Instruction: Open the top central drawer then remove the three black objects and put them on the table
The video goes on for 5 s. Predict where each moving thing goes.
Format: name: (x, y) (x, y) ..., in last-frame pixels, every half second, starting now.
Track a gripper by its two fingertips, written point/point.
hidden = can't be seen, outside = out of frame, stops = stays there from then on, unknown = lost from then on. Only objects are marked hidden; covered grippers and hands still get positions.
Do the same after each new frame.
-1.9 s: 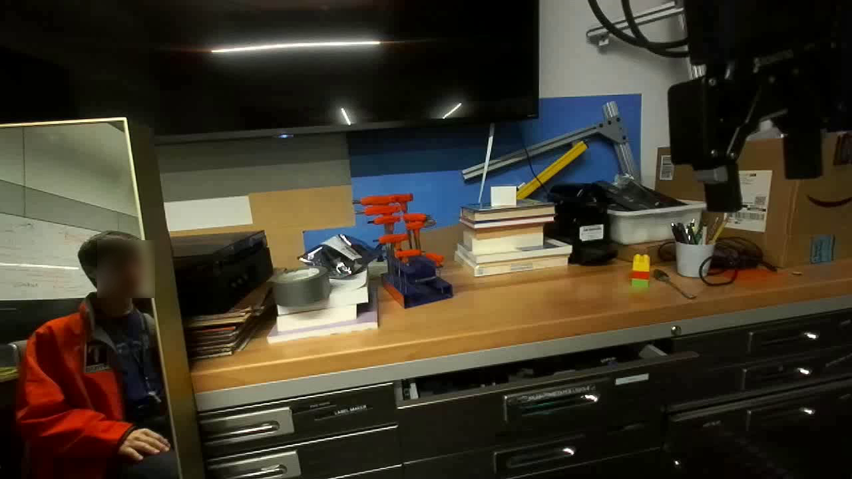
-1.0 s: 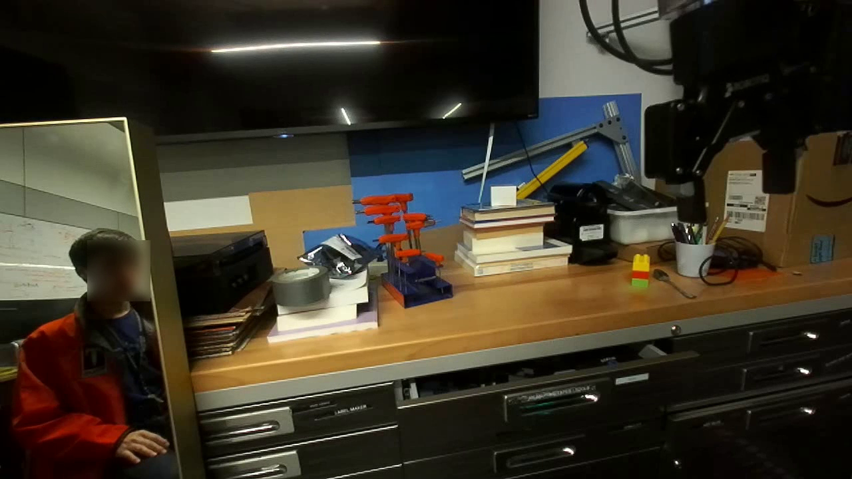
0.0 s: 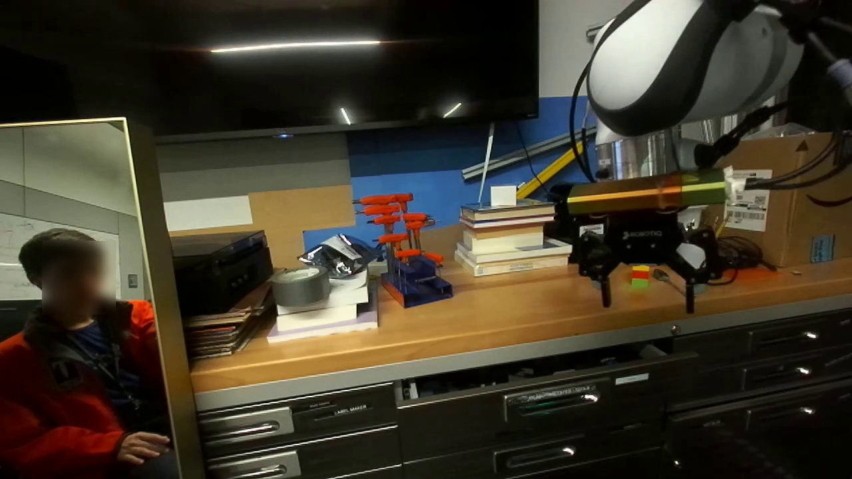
dark metal drawer: (547, 395) (547, 395) (547, 395) (547, 395) (547, 395) (552, 399) (567, 409) (582, 420) (597, 421) stops
black block: hidden hidden hidden hidden hidden hidden hidden (584, 397) (599, 415) (604, 420) (604, 420)
black U-shaped bracket: hidden hidden hidden hidden hidden hidden hidden (554, 371) (565, 385) stops
small black two-pronged piece: hidden hidden hidden hidden hidden hidden hidden (558, 402) (569, 419) (574, 424) (574, 424)
gripper: (688, 307)/(611, 304) (657, 345)/(597, 324) (636, 372)/(597, 338) (635, 389)/(609, 351) (628, 399)/(605, 361) (640, 414)/(610, 378) (697, 422)/(651, 394) (771, 437)/(706, 415) (764, 418)/(692, 403) (693, 385)/(625, 377) (646, 398)/(579, 388)

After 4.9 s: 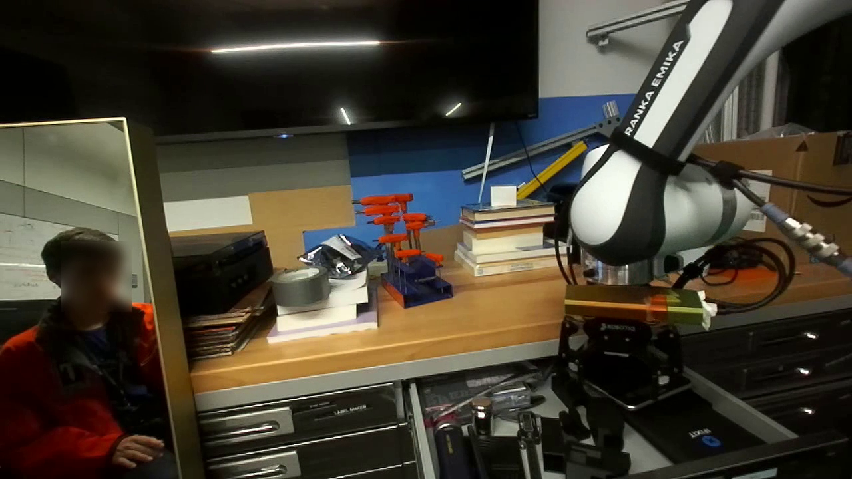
black block: (604, 420) (604, 420) (604, 420) (604, 420) (604, 420) (606, 421) (608, 422) (602, 411) (580, 366) (546, 298) (522, 262)
gripper: (651, 394)/(584, 385) (622, 421)/(558, 413) (632, 429)/(575, 429) (625, 417)/(573, 420) (630, 414)/(578, 418) (630, 419)/(580, 422) (619, 426)/(591, 428) (622, 423)/(592, 424) (599, 362)/(569, 365) (559, 281)/(531, 284) (532, 258)/(508, 261)

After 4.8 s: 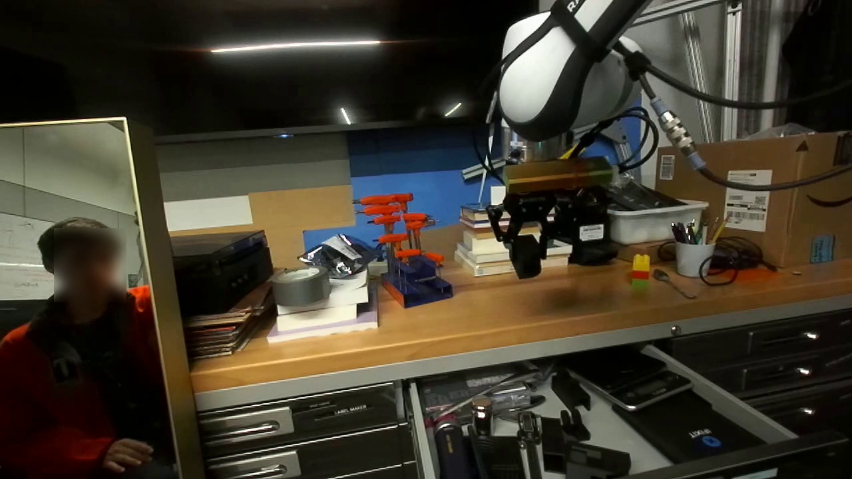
black block: (526, 257) (516, 270) (506, 283) stops
gripper: (541, 256)/(515, 259) (525, 270)/(503, 273) (517, 285)/(497, 288) (528, 278)/(499, 283) (547, 265)/(507, 273) (579, 273)/(532, 283) (615, 318)/(563, 327) (614, 341)/(565, 348) (605, 369)/(557, 374) (594, 386)/(546, 389) (590, 388)/(545, 391)

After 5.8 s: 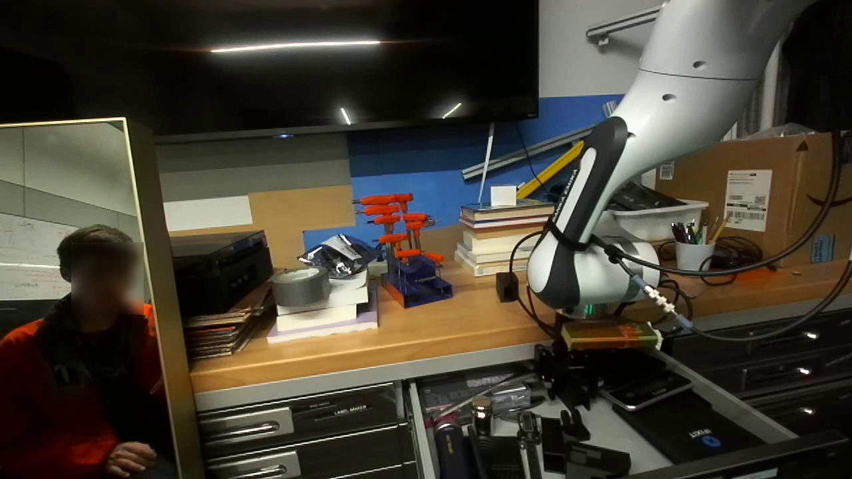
black U-shaped bracket: (572, 390) (579, 385) (586, 381) (592, 363) (594, 317) (596, 271) (601, 266) (607, 281) (610, 285) (610, 285) hidden
gripper: (591, 395)/(552, 397) (582, 401)/(564, 402) (593, 404)/(573, 405) (599, 365)/(577, 370) (584, 289)/(562, 293) (598, 261)/(578, 264) (618, 279)/(599, 281) (619, 290)/(600, 292) (631, 287)/(587, 291) (625, 294)/(577, 298) (614, 336)/(557, 335)

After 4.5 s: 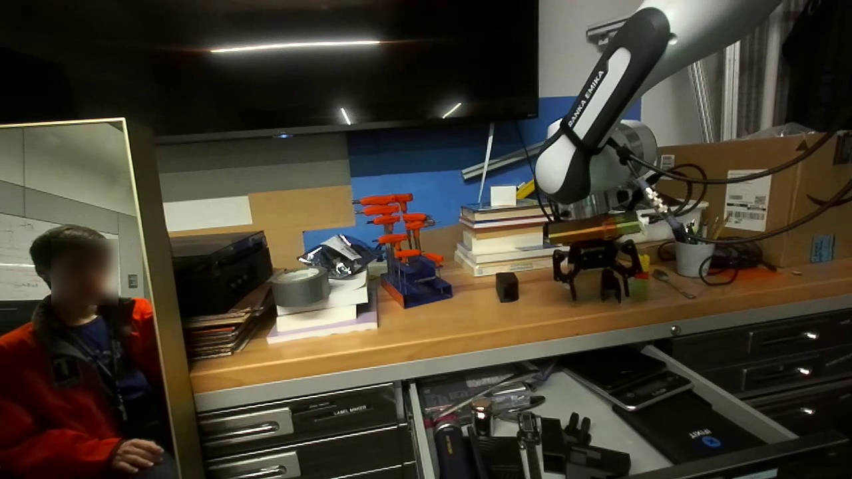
small black two-pronged piece: (576, 430) (576, 430) (576, 430) (576, 430) (576, 430) (576, 430) (576, 430) (575, 422) (568, 384) (561, 326) (554, 292)
gripper: (626, 293)/(578, 297) (615, 332)/(558, 332) (619, 379)/(559, 368) (620, 410)/(562, 393) (615, 433)/(559, 411) (604, 432)/(551, 411) (593, 437)/(560, 423) (588, 435)/(563, 425) (578, 391)/(555, 383) (574, 329)/(551, 325) (554, 280)/(531, 278)

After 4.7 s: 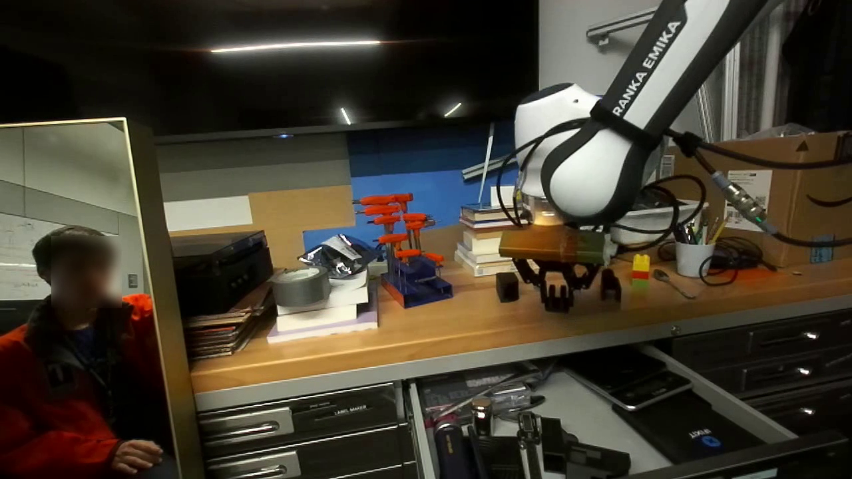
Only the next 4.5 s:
small black two-pronged piece: (558, 299) (551, 286) (546, 276) (557, 285) stops
gripper: (569, 302)/(545, 299) (546, 269)/(524, 268) (557, 278)/(538, 277) (568, 287)/(549, 286) (569, 282)/(552, 281) (568, 263)/(531, 261) (584, 235)/(538, 242) (650, 222)/(592, 239) (747, 197)/(688, 212) (814, 158)/(756, 170)

